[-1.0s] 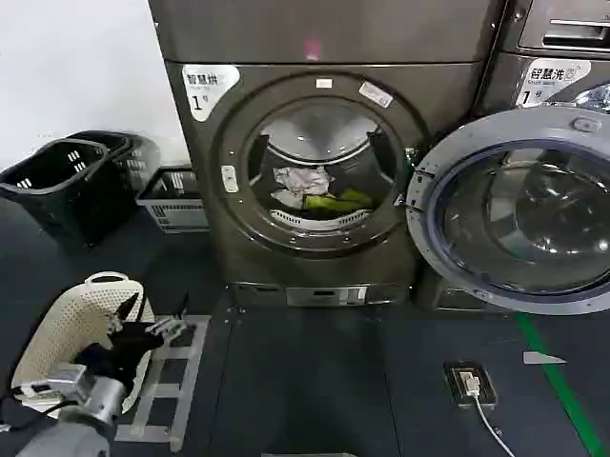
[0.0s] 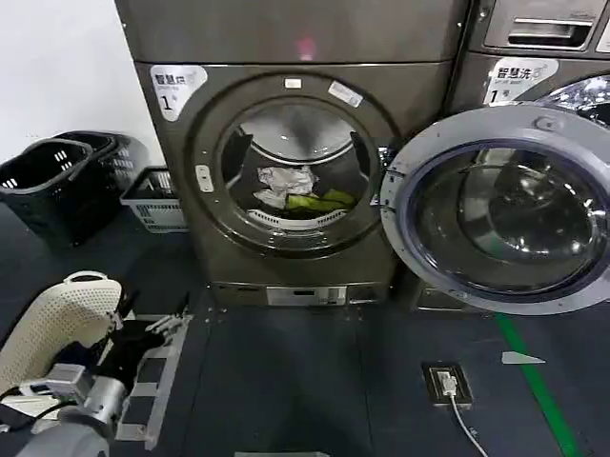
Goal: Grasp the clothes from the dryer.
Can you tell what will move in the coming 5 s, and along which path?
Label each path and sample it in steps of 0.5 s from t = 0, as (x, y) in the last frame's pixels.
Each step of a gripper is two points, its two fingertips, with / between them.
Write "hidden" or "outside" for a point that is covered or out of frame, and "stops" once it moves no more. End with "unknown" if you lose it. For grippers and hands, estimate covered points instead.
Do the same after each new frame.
yellow-green cloth: (320, 202) (306, 202) (287, 201) (281, 202) (283, 206) (283, 218) (284, 228) (284, 235) (283, 243) (283, 249) (283, 249)
black robot gripper: (136, 291)/(188, 293) (138, 291)/(188, 293) (139, 291)/(189, 293) (141, 290)/(190, 292) (142, 288)/(191, 290) (142, 287)/(192, 289) (145, 286)/(194, 289) (160, 267)/(206, 270) (175, 247)/(217, 252) (191, 227)/(230, 233) (219, 205)/(258, 207)

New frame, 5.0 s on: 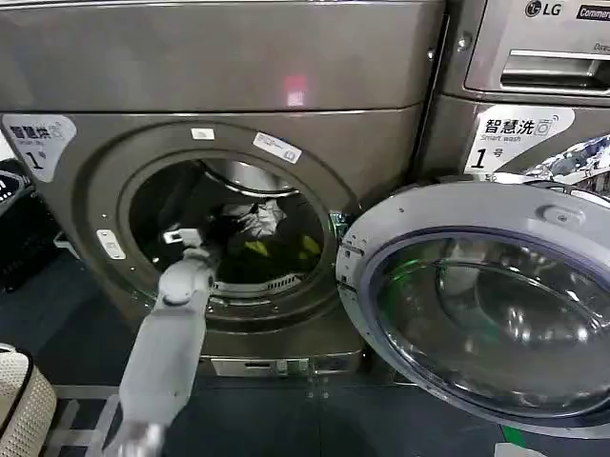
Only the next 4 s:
yellow-green cloth: (283, 249) (283, 249) (283, 249) (283, 249) (283, 249) (283, 249) (283, 246) (279, 235) (267, 223)
black robot gripper: (219, 205)/(258, 207) (235, 199)/(271, 205) (257, 212)/(281, 232) (268, 231)/(276, 258) (272, 239)/(274, 259) (276, 243)/(277, 252) (283, 230)/(286, 235) (277, 206)/(281, 209) (253, 185)/(258, 187)

